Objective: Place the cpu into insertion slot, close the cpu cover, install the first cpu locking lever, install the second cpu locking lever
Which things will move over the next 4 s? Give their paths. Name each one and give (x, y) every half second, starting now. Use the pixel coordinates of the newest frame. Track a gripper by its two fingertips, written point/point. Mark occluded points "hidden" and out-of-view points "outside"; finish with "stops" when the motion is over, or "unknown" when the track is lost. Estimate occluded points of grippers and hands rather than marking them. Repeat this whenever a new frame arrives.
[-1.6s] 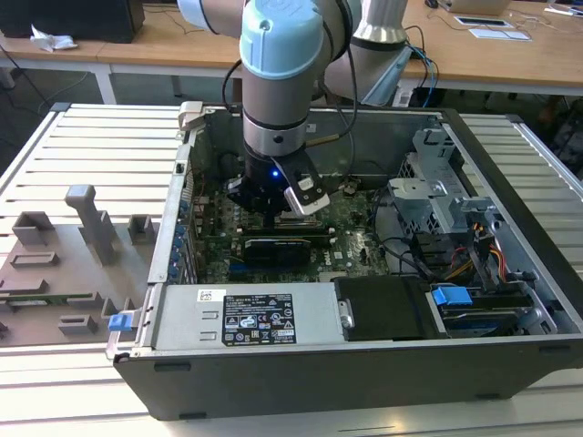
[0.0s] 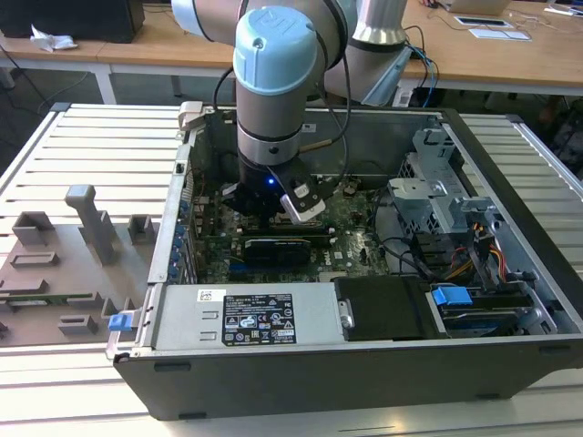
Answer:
gripper: (265, 226)/(265, 226) (265, 220)/(265, 220) (266, 214)/(266, 214) (269, 208)/(269, 208) (284, 210)/(284, 210) (295, 210)/(295, 210) (297, 200)/(296, 200) (298, 191)/(297, 191) (298, 188)/(298, 188)

